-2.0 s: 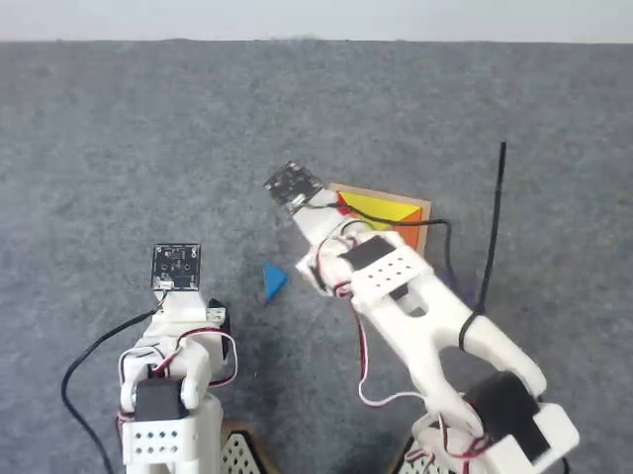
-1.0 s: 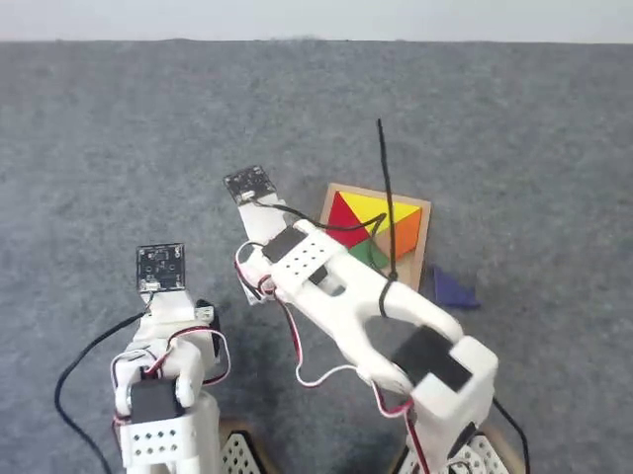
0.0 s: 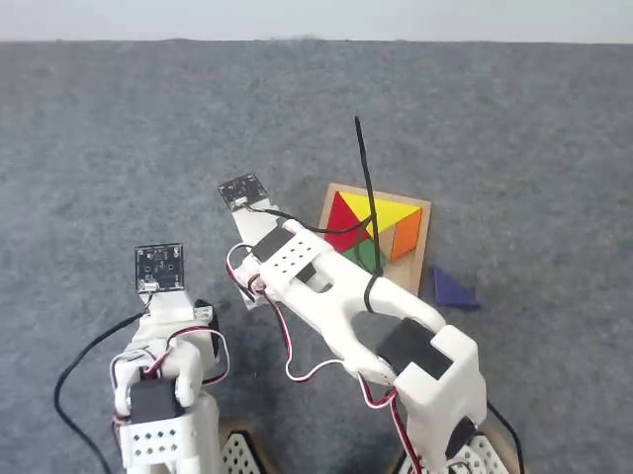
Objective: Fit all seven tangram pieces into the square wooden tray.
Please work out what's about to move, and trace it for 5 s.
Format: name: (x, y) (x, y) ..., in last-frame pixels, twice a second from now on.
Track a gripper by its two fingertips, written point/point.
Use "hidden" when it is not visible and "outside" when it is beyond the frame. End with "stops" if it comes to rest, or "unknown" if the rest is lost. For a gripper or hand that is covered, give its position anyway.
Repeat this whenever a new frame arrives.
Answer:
right gripper: (264, 289)/(289, 276) (266, 292)/(288, 275) (268, 294)/(287, 274) (273, 296)/(290, 277) (286, 291)/(301, 272) (312, 269)/(326, 248) (277, 295)/(296, 275) (273, 297)/(293, 276) (272, 301)/(291, 280) stops

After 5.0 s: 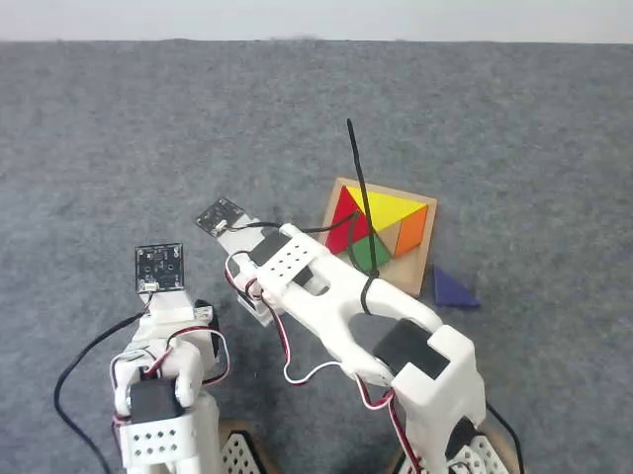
small light blue triangle: hidden hidden (283, 296) hidden hidden hidden (342, 259) (342, 259) hidden (342, 260) (342, 260)
right gripper: (273, 304)/(290, 284) (273, 302)/(290, 284) (278, 302)/(294, 283) (306, 290)/(316, 269) (344, 269)/(347, 248) (344, 264)/(349, 243) (349, 253)/(358, 230) (364, 256)/(371, 243) (346, 263)/(351, 253) (375, 255)/(382, 245) (433, 291)/(448, 276)

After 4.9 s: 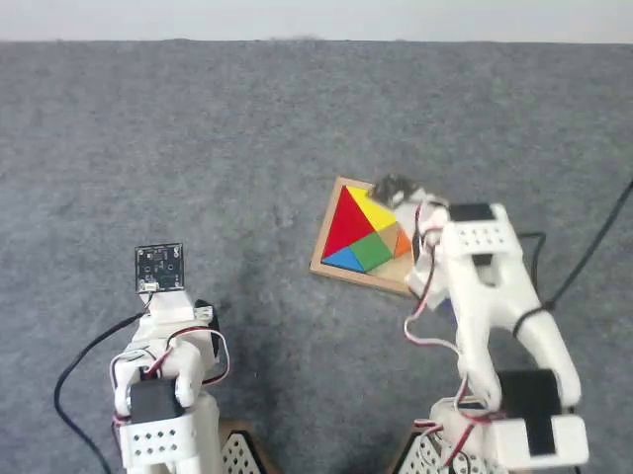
right gripper: (433, 287)/(446, 275) (435, 300)/(453, 281) (438, 299)/(456, 281) (443, 293)/(461, 278) (442, 287)/(462, 275) (440, 281)/(462, 271) (439, 275)/(463, 269) (441, 274)/(464, 270) (438, 272)/(460, 268) (417, 267)/(435, 257) (397, 263)/(410, 245)

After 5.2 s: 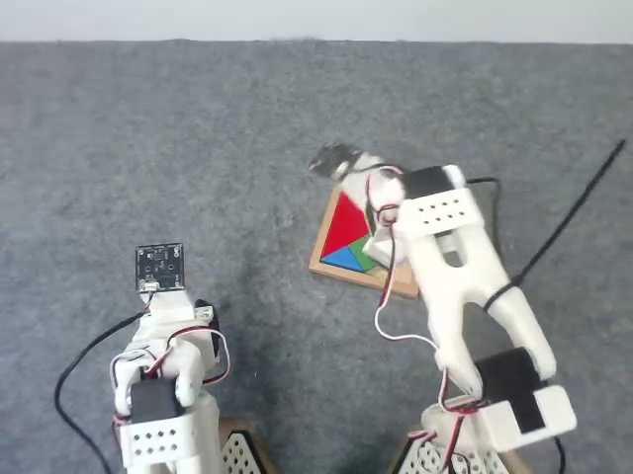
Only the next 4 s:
right gripper: (389, 261)/(401, 241) (393, 273)/(385, 251) (397, 275)/(383, 256) (391, 263)/(383, 242) (377, 258)/(378, 243) (379, 262)/(384, 252) (395, 262)/(402, 255) (418, 284)/(427, 280) (446, 325)/(455, 321)

